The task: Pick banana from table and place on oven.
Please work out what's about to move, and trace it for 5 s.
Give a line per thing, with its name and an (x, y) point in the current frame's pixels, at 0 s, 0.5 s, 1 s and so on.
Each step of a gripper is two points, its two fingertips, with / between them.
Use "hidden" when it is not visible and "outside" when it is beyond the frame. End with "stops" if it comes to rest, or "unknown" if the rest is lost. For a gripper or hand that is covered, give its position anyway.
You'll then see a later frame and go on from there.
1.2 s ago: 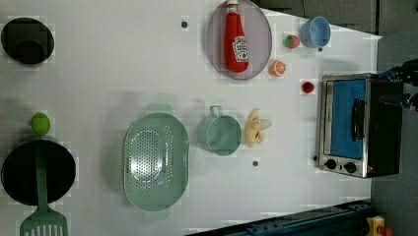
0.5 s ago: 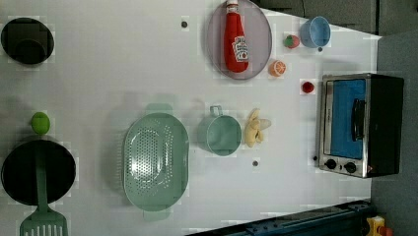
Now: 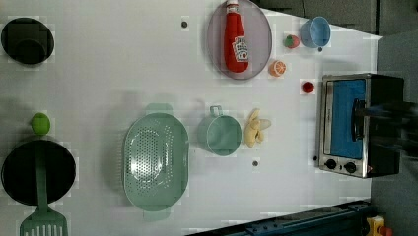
peeled toy banana: (256, 128) (256, 128) (256, 128) (254, 133) (252, 133) (270, 131) (337, 130) (399, 139) (401, 140) (403, 139) (402, 133)
black two-finger gripper: (357, 112)/(370, 140) (298, 119)/(314, 141) (263, 122)/(280, 140) (249, 127)/(265, 142) (247, 129)/(258, 137) (267, 126)/(276, 134) (338, 122)/(347, 134) (401, 132)/(407, 143) (400, 132)/(408, 143) (401, 133)/(410, 144) (404, 130)/(411, 138)

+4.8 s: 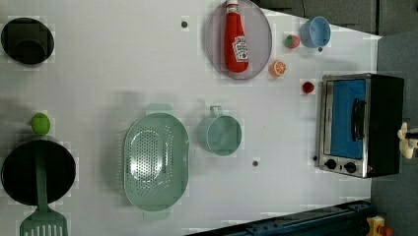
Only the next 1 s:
peeled toy banana: (408, 140) (393, 124) (390, 119)
black two-finger gripper: (406, 135)/(415, 145) (401, 124)/(406, 128) outside

